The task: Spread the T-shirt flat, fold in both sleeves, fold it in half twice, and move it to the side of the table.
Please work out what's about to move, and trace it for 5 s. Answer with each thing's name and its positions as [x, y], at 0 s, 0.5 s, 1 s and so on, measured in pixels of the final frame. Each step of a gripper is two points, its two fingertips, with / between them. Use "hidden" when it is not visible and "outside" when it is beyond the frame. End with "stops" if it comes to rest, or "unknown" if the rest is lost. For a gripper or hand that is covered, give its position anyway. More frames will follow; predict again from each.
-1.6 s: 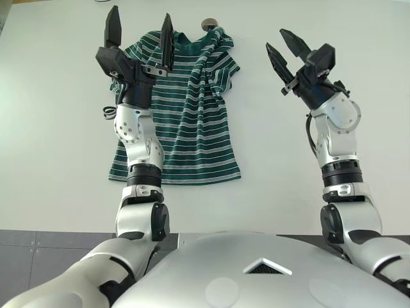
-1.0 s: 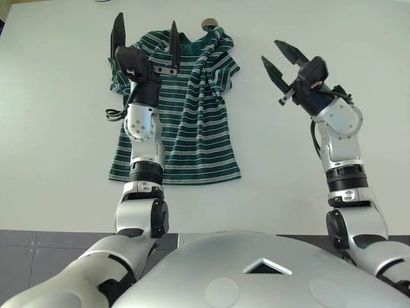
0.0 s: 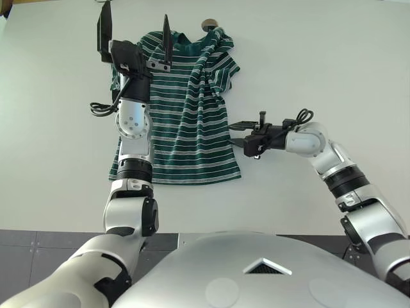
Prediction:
green striped T-shirt: [174, 110] [177, 110] [181, 110] [198, 123] [217, 142] [221, 146] [224, 144] [237, 136] [240, 134] stops
left gripper: [108, 0]/[166, 14] [96, 0]/[157, 8] [83, 0]/[148, 1] [75, 0]/[143, 0] [70, 0]/[139, 0] [113, 57]/[155, 74] [123, 64]/[160, 87] [141, 92]/[171, 105] [145, 97]/[167, 99] [146, 95]/[160, 99] [150, 95]/[156, 99]
right gripper: [227, 140]/[227, 126] [229, 149]/[228, 136] [231, 158]/[229, 146] [253, 177]/[249, 165] [274, 204]/[269, 192] [280, 126]/[275, 135] [280, 89]/[275, 101] [293, 77]/[285, 91] [292, 49]/[282, 66] [290, 40]/[280, 59] [290, 41]/[279, 60]

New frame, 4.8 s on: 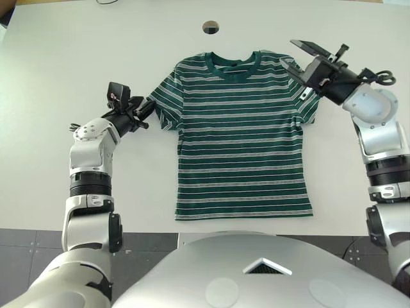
left gripper: [149, 98]/[155, 102] [152, 90]/[157, 94] [155, 83]/[160, 85] [174, 78]/[179, 80] [206, 85]/[210, 88] [216, 73]/[224, 78] [195, 42]/[208, 47] [181, 28]/[196, 32] [178, 29]/[193, 32] stops
right gripper: [290, 40]/[279, 59] [290, 42]/[279, 61] [290, 44]/[279, 62] [290, 45]/[279, 62] [289, 44]/[278, 62] [316, 57]/[303, 70] [327, 79]/[314, 88] [325, 85]/[318, 91] [323, 75]/[319, 80] [313, 68]/[310, 72] [288, 71]/[285, 75]

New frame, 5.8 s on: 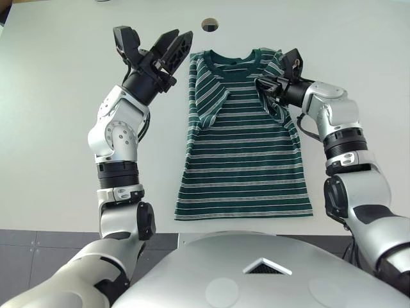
green striped T-shirt: [242, 139] [242, 139] [242, 139] [242, 139] [242, 139] [242, 139] [242, 139] [241, 140] [240, 145] [238, 153] [237, 122]
left gripper: [179, 30]/[192, 31] [170, 42]/[184, 45] [160, 90]/[176, 117] [145, 187]/[154, 165] [164, 194]/[170, 171] [176, 206]/[183, 182] [182, 211]/[187, 191] [184, 211]/[187, 203] [184, 217]/[185, 214] [182, 226]/[183, 223] [180, 103]/[182, 107]
right gripper: [258, 78]/[255, 81] [279, 84]/[272, 91] [302, 143]/[299, 164] [308, 193]/[305, 176] [317, 210]/[311, 193] [314, 216]/[308, 198] [308, 214]/[303, 204] [303, 211]/[300, 207] [300, 214]/[299, 211] [299, 220]/[299, 216] [295, 116]/[295, 120]

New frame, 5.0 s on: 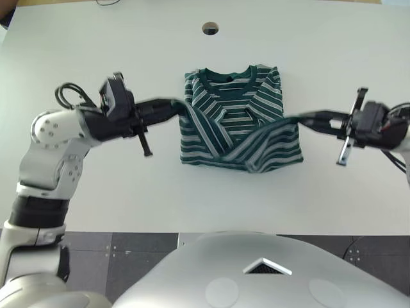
green striped T-shirt: [237, 122] [237, 111] [237, 106] [238, 107] [246, 111] [229, 141] [224, 149] [245, 129] [267, 110] stops
left gripper: [180, 103]/[182, 107] [176, 76]/[178, 80] [171, 65]/[177, 70] [157, 38]/[166, 43] [199, 108]/[201, 120] [207, 122]/[209, 136] [199, 102]/[202, 117] [199, 98]/[202, 112] [203, 102]/[205, 108] [209, 128]/[212, 112] [213, 149]/[220, 131]
right gripper: [295, 116]/[295, 120] [295, 83]/[293, 86] [293, 58]/[288, 66] [262, 67]/[258, 82] [265, 105]/[266, 98] [238, 156]/[237, 144] [223, 130]/[225, 140] [257, 99]/[257, 112] [303, 79]/[299, 92] [331, 120]/[327, 120] [316, 163]/[317, 138]

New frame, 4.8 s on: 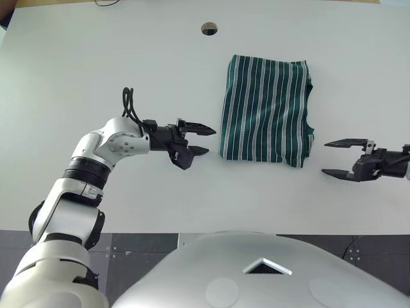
green striped T-shirt: [267, 110] [267, 110] [267, 110] [265, 111] [261, 119] [255, 132] [249, 134] [246, 126] [245, 118] [244, 110] [244, 110]
left gripper: [209, 150]/[217, 132] [218, 148]/[225, 130] [227, 145]/[233, 128] [229, 139]/[232, 132] [227, 140]/[228, 140] [224, 145]/[224, 150] [212, 131]/[212, 137] [207, 108]/[207, 115] [200, 92]/[203, 102] [177, 64]/[186, 69] [167, 53]/[176, 56]
right gripper: [322, 170]/[324, 145] [308, 151]/[307, 128] [297, 148]/[291, 124] [290, 145]/[287, 136] [290, 146]/[289, 146] [293, 149]/[293, 155] [293, 136]/[293, 145] [288, 108]/[286, 117] [284, 94]/[281, 106] [284, 74]/[276, 82] [239, 80]/[233, 94]

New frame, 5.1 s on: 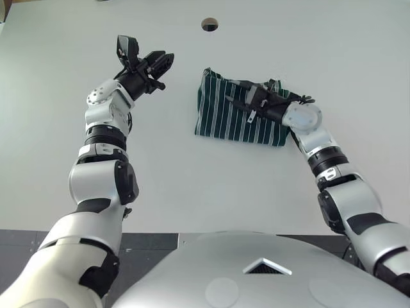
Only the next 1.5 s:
green striped T-shirt: [244, 110] [304, 89] [395, 103] [395, 103]
left gripper: [165, 51]/[174, 54] [163, 51]/[172, 53] [136, 0]/[148, 0] [115, 0]/[130, 0]
right gripper: [230, 81]/[225, 96] [299, 69]/[295, 82] outside [310, 6]/[297, 6]

